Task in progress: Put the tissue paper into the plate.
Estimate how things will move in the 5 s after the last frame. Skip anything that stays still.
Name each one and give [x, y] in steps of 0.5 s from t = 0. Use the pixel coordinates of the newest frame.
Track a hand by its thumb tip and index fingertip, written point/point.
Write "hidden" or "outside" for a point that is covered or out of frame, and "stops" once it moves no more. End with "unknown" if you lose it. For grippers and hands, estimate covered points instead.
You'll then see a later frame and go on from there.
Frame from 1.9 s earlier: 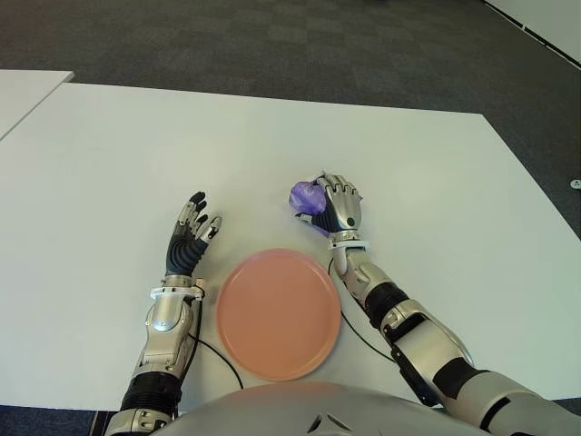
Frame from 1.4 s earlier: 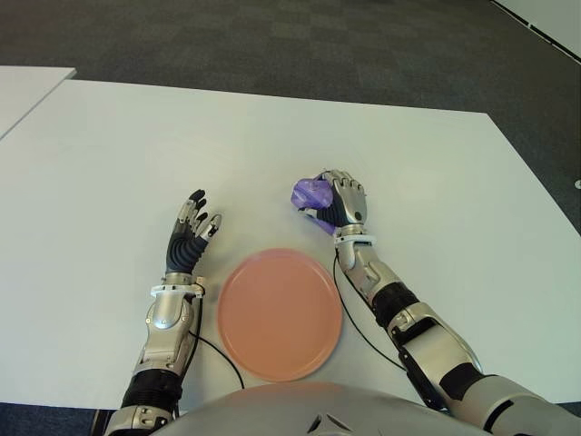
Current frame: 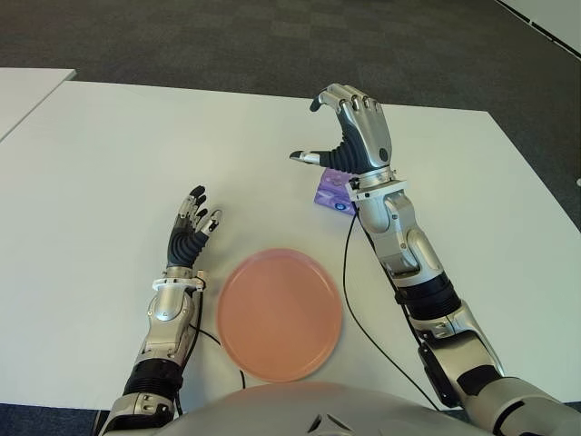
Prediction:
right robot hand: [291, 156]/[313, 109] [290, 165]/[309, 117] [310, 184]/[322, 138] [328, 195]/[342, 157] [333, 189]/[348, 154] [336, 192]/[352, 158] [338, 193]/[354, 159] [330, 198]/[342, 162] [323, 203]/[330, 165] [320, 205]/[327, 165] [320, 208]/[327, 167]

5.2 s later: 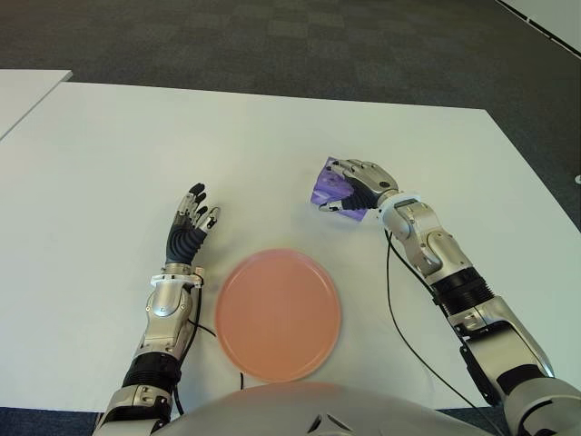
right robot hand: [320, 209]/[327, 168] [322, 203]/[333, 165] [325, 197]/[338, 162] [325, 197]/[338, 163] [323, 197]/[337, 164] [321, 198]/[335, 165] [314, 202]/[327, 166] [309, 205]/[322, 166] stops

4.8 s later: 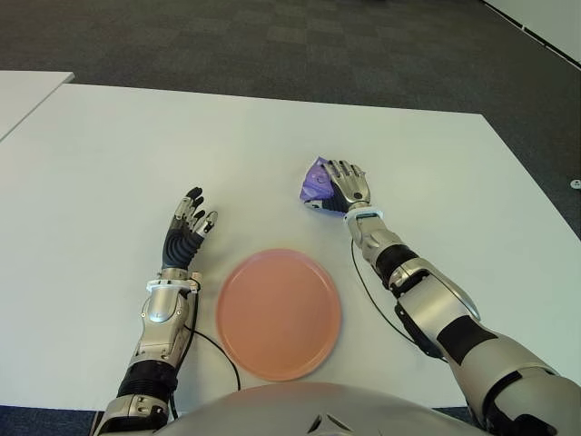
purple tissue pack: [331, 187] [334, 191] [336, 193] [336, 193] [336, 193] [336, 186] [336, 148] [317, 115] [281, 163] [278, 238] [264, 276]
right robot hand: [305, 203]/[321, 165] [310, 206]/[327, 169] [314, 207]/[331, 172] [314, 207]/[331, 172] [314, 207]/[331, 172] [314, 200]/[332, 164] [311, 167]/[335, 128] [288, 149]/[311, 92] [268, 209]/[267, 137] [274, 280]/[255, 215] [266, 314]/[241, 254]

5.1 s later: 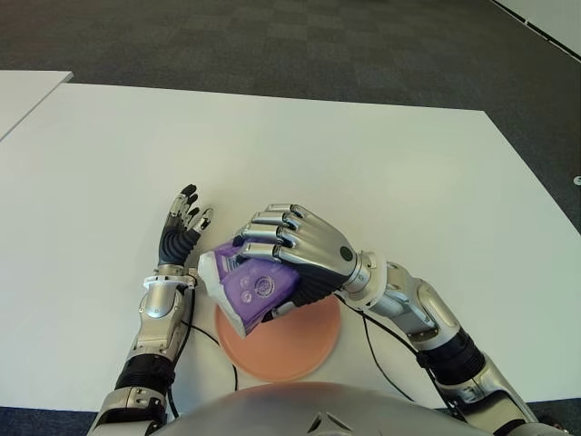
purple tissue pack: [261, 282] [258, 280] [256, 277] [264, 281] [272, 292] [290, 302] [293, 301] [296, 301] stops
right robot hand: [263, 319]/[237, 260] [260, 316]/[236, 259] [257, 314]/[234, 257] [261, 315]/[239, 259] [276, 329]/[225, 256] [292, 351]/[238, 271] [288, 339]/[239, 258] [284, 327]/[239, 245] [285, 294]/[253, 211] [310, 180]/[317, 92] [350, 170]/[378, 112]

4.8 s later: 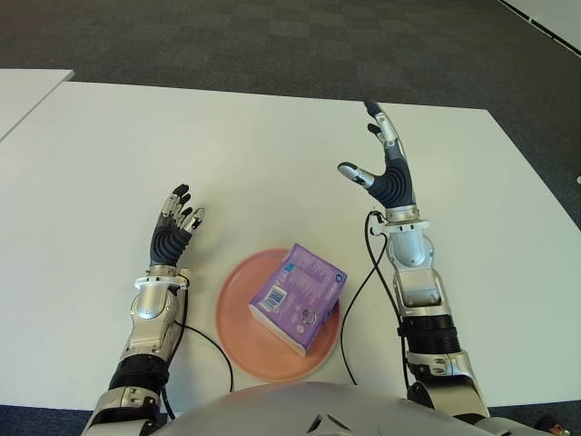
right robot hand: [340, 167]/[366, 104] [365, 174]/[395, 125] [359, 190]/[383, 148] [348, 202]/[367, 161] [347, 203]/[367, 163] [346, 203]/[366, 163] [344, 204]/[365, 163] [342, 205]/[363, 163] [326, 222]/[350, 191] [327, 213]/[354, 181] [329, 211]/[357, 177]

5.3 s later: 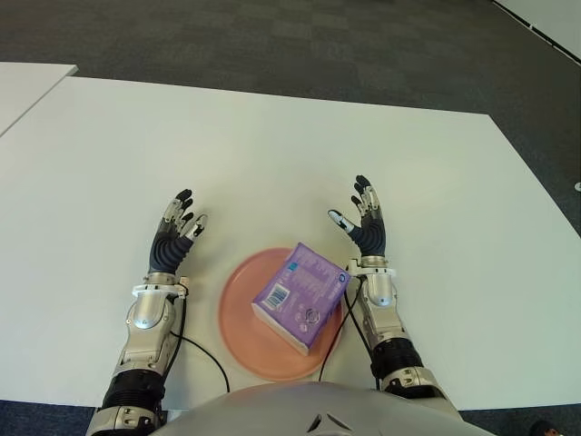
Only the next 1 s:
right robot hand: [330, 213]/[359, 177] [333, 238]/[360, 204] [338, 245]/[363, 215]

